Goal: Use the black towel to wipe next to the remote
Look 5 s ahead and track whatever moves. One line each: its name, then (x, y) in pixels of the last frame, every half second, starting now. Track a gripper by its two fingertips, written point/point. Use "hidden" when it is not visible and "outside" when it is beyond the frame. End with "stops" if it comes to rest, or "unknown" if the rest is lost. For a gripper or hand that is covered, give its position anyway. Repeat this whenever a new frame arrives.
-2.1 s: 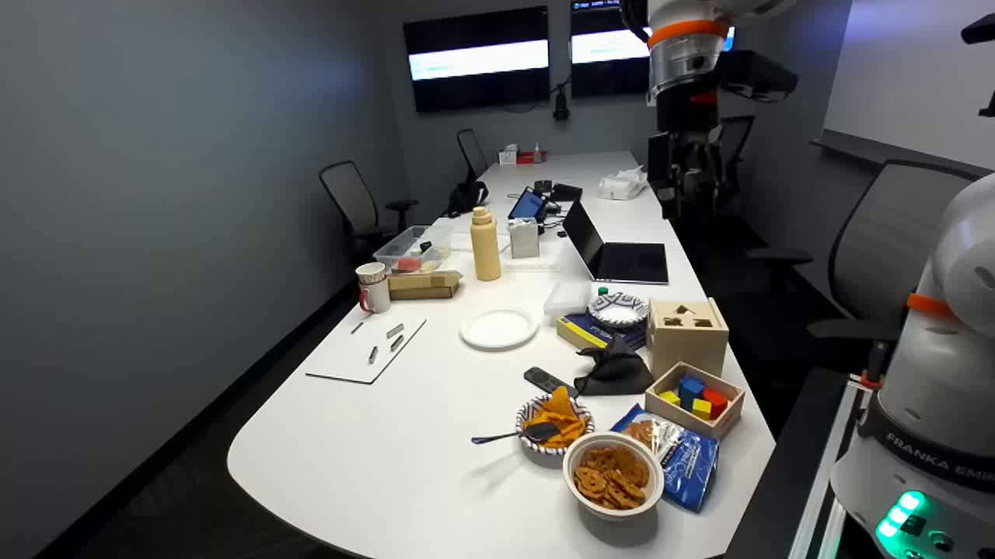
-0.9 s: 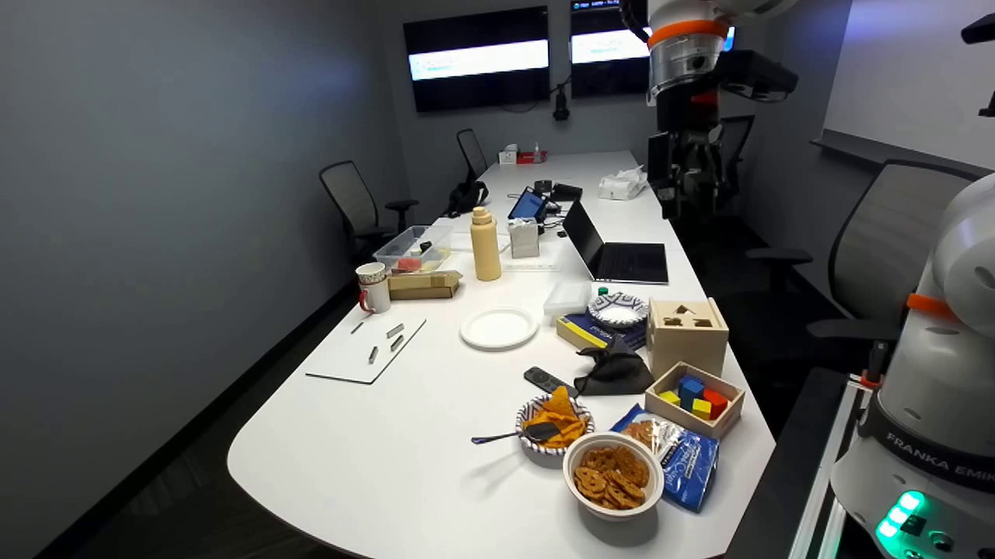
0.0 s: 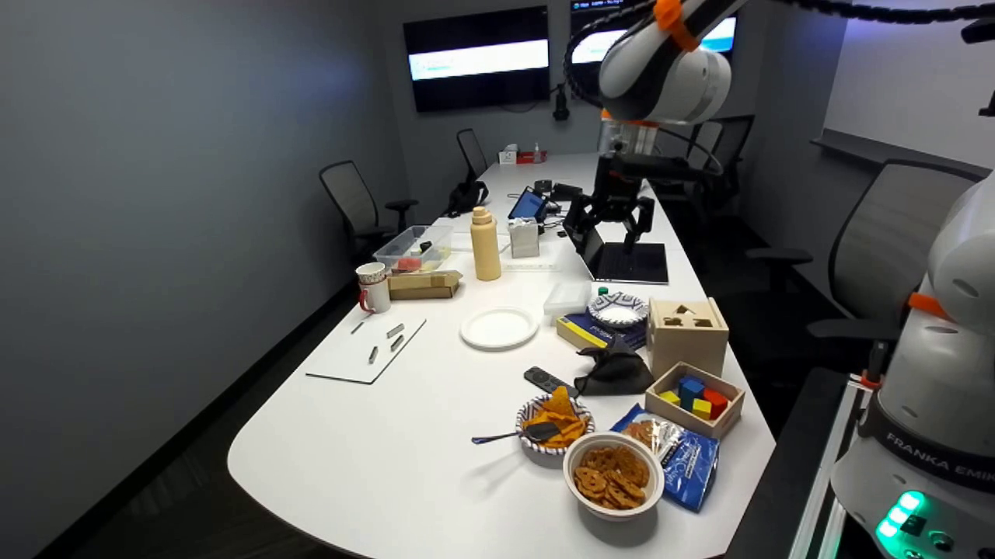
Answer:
black towel: (616, 371) (616, 371) (616, 371) (616, 371) (615, 372) (607, 370) (585, 362) stops
gripper: (625, 255)/(582, 256) (625, 305)/(583, 304) (627, 329)/(586, 326) (628, 346)/(588, 343) (619, 359)/(600, 357) (606, 360)/(605, 360) (573, 342)/(572, 342) (568, 345)/(567, 345) (552, 344)/(551, 344) (553, 355)/(552, 355) (577, 357)/(576, 357)

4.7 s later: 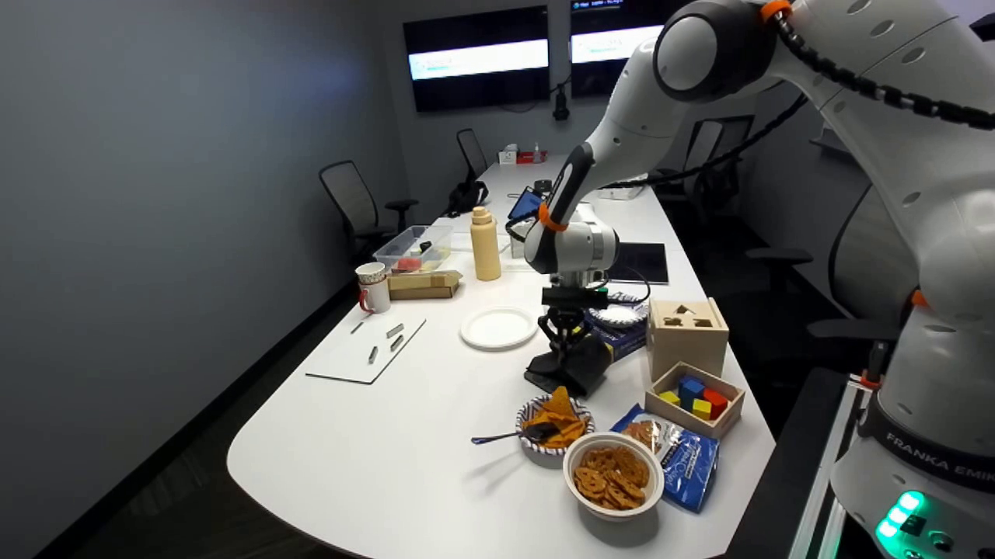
black towel: (571, 366) (585, 365) (572, 365) (559, 362) (575, 365) (589, 368) (589, 368) (582, 368) (575, 368) (578, 371) (600, 382)
gripper: (564, 357)/(563, 357) (581, 356)/(580, 356) (563, 350)/(562, 350) (543, 355)/(542, 355) (559, 367)/(558, 367) (590, 361)/(589, 361) (576, 355)/(575, 355) (545, 349)/(544, 349) (548, 360)/(547, 360) (569, 360)/(568, 360) (597, 380)/(596, 380)

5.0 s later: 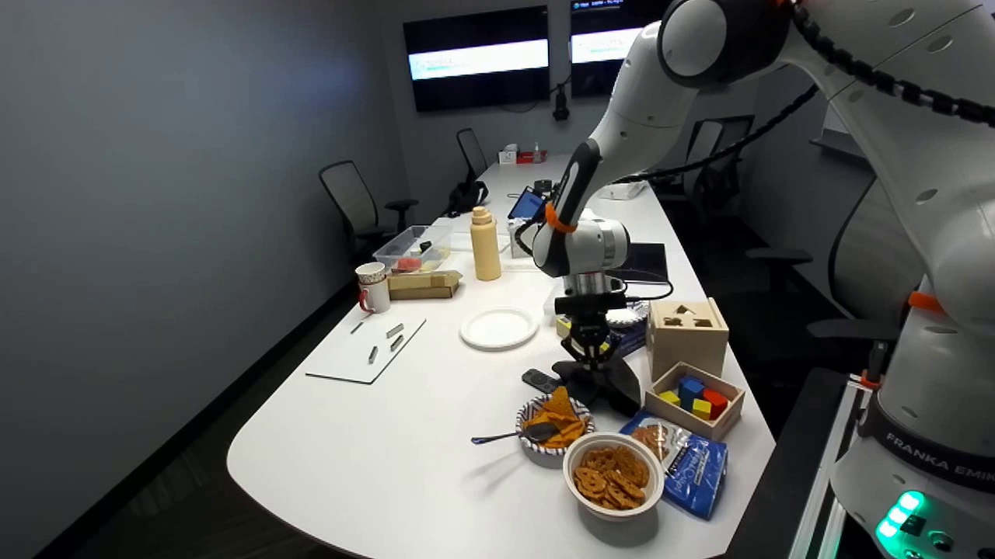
black towel: (600, 382) (591, 377) (583, 371) (573, 367) (565, 368) (567, 370) (582, 372) (599, 376) (615, 373) stops
gripper: (597, 380)/(596, 380) (593, 381)/(591, 381) (573, 352)/(572, 352) (558, 345)/(557, 345) (541, 356)/(540, 356) (551, 360)/(550, 360) (576, 360)/(575, 360) (593, 373)/(592, 374) (612, 359)/(610, 359) (628, 358)/(626, 359) (637, 352)/(612, 358)

